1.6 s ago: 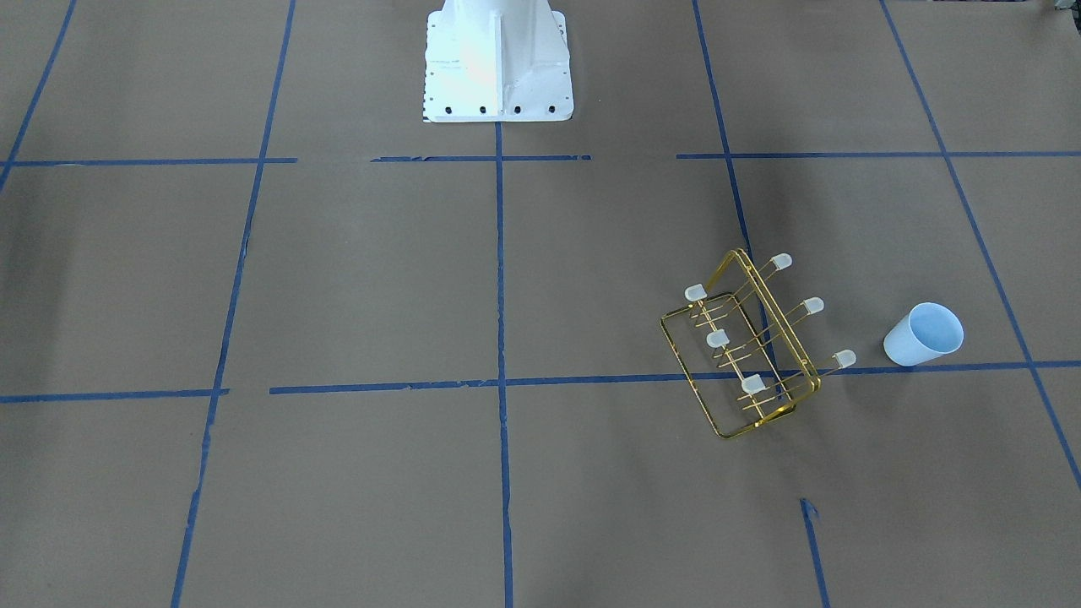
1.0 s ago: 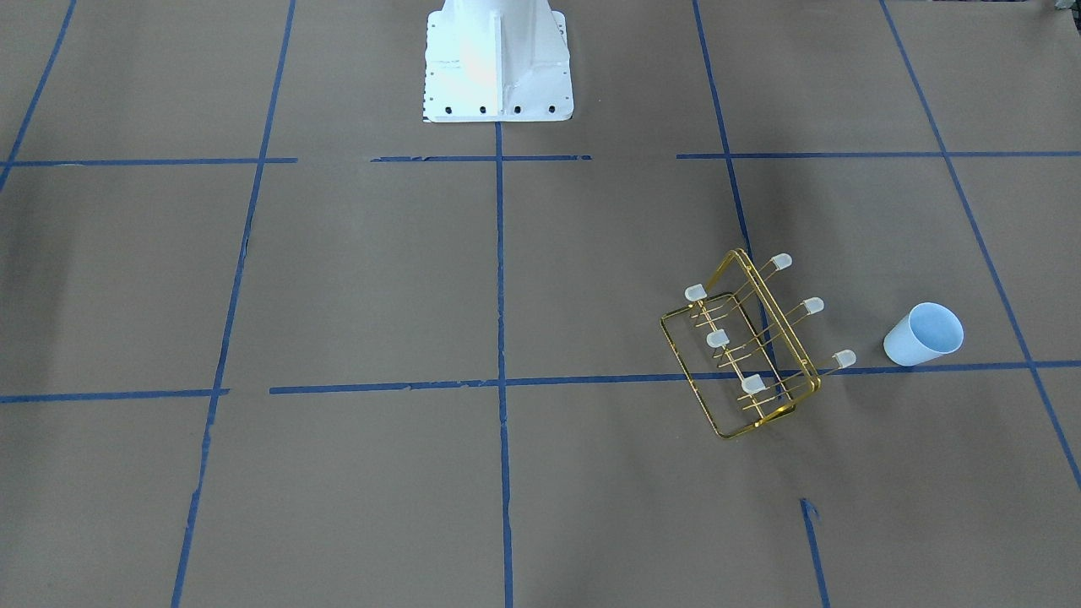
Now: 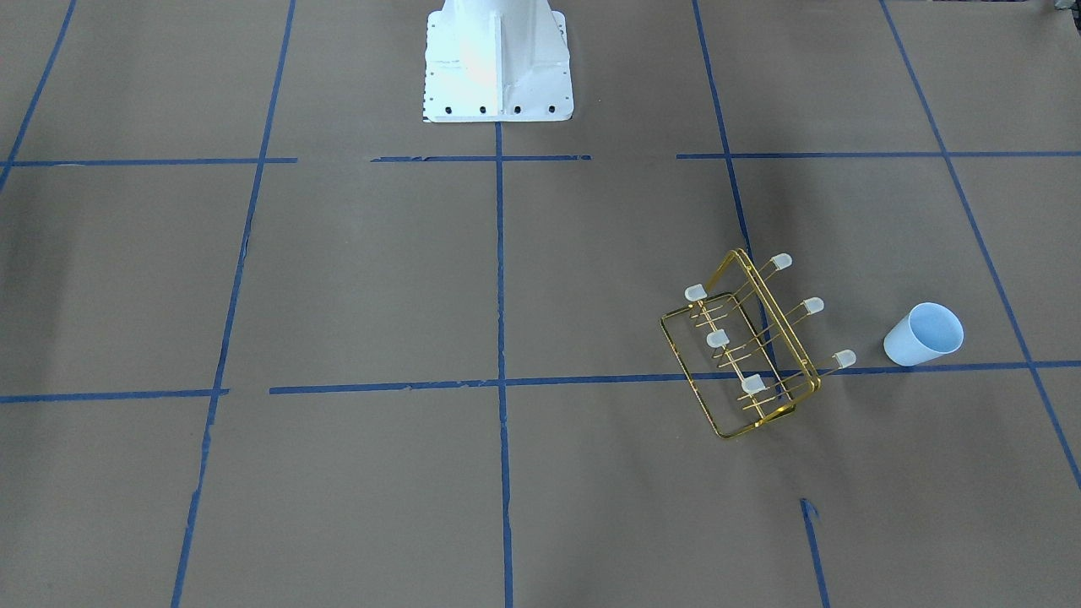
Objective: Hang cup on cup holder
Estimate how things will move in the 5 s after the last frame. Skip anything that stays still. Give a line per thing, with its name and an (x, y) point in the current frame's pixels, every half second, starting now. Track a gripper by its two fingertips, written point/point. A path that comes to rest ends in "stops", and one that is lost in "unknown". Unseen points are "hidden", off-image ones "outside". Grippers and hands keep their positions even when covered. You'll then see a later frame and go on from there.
robot's left gripper: outside outside outside outside outside outside/(1053, 305) (1038, 306)/(965, 306) (992, 291)/(926, 295) (976, 278)/(917, 286) (956, 277)/(903, 289) (949, 279)/(896, 292)

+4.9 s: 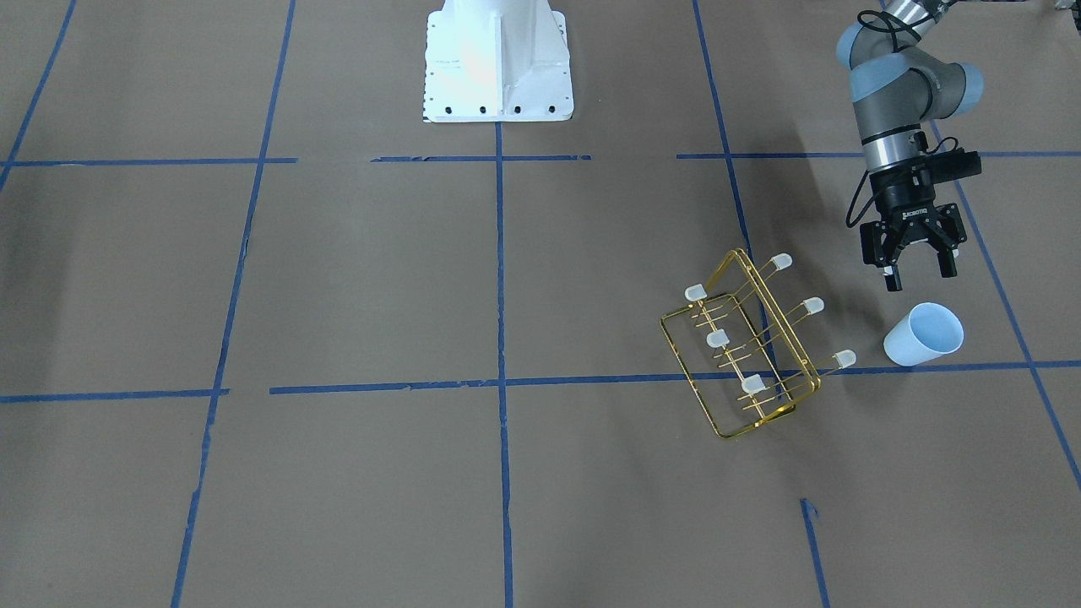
light blue cup: (924, 334) (924, 334) (924, 334) (924, 334) (928, 337) (934, 339) (933, 339) (932, 339) (932, 336) (935, 326) (938, 316)
robot's left gripper: (951, 279)/(899, 292) (941, 285)/(889, 298) (948, 302)/(898, 316) (951, 321)/(902, 337) (952, 332)/(903, 349) (956, 347)/(907, 365) (955, 349)/(906, 368) (945, 349)/(897, 367) (947, 351)/(900, 368) (940, 357)/(905, 370) (937, 352)/(901, 363)

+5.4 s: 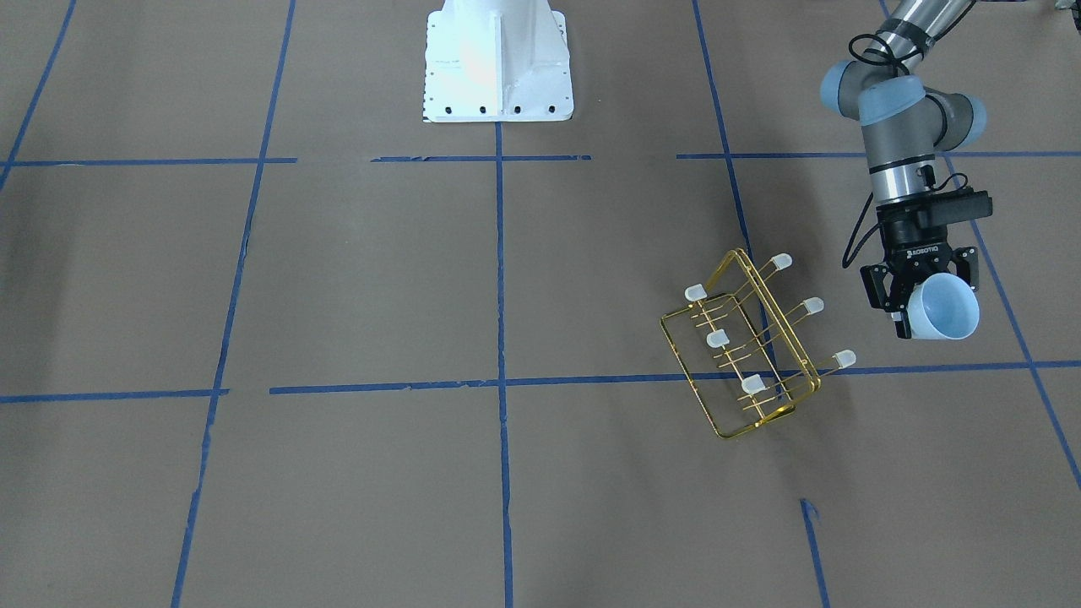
light blue cup: (941, 309) (948, 277) (956, 245) (955, 218) (928, 209) (878, 221) (841, 232) (821, 240) (806, 244) (791, 248) (780, 261)
robot's left gripper: (955, 331)/(908, 340) (970, 294)/(910, 300) (986, 258)/(930, 267) (1020, 230)/(985, 248) (945, 199)/(945, 218) (888, 213)/(905, 229) (854, 234)/(876, 247) (829, 246)/(853, 257) (810, 252)/(836, 263) (797, 254)/(824, 264) (783, 256)/(811, 266)

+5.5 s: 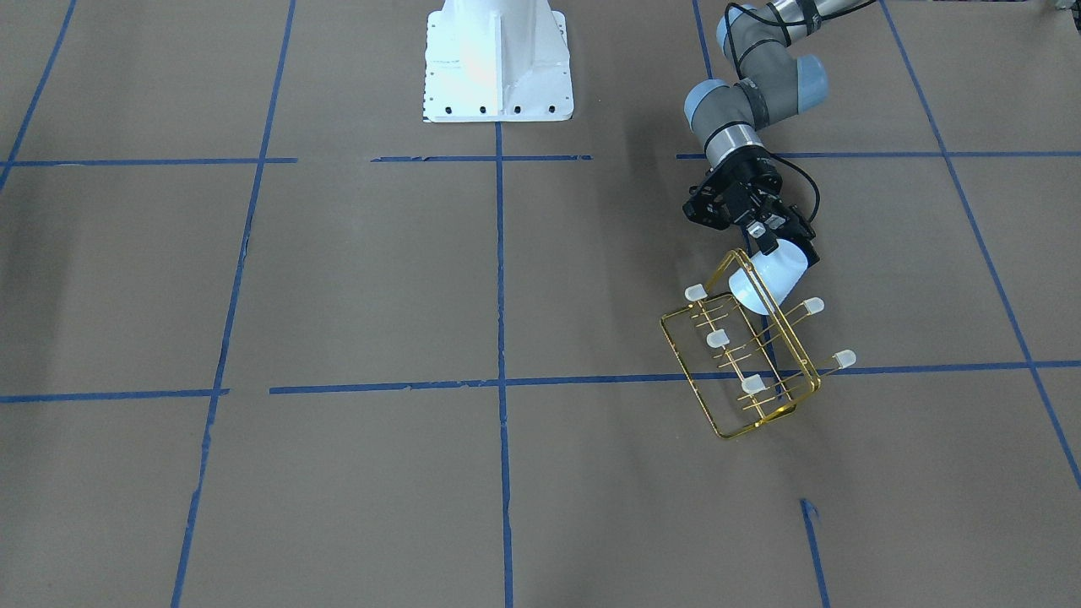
robot's left gripper: (774, 253)/(811, 264) (773, 251)/(813, 263) (786, 237)/(824, 252) (843, 198)/(872, 223) (894, 178)/(887, 221) (926, 194)/(866, 234) (910, 214)/(840, 236) (857, 225)/(800, 225) (894, 232)/(828, 226) (950, 245)/(878, 229) (1054, 260)/(975, 242)

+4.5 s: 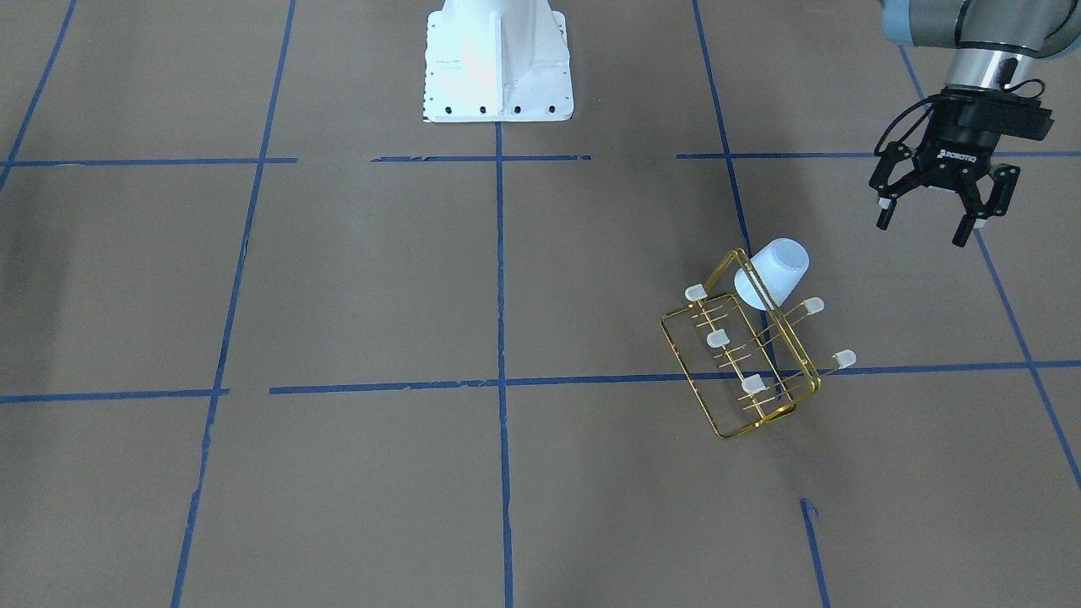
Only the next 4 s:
robot's left gripper: (955, 245)/(883, 230) (1062, 261)/(983, 243) outside outside outside outside outside outside outside

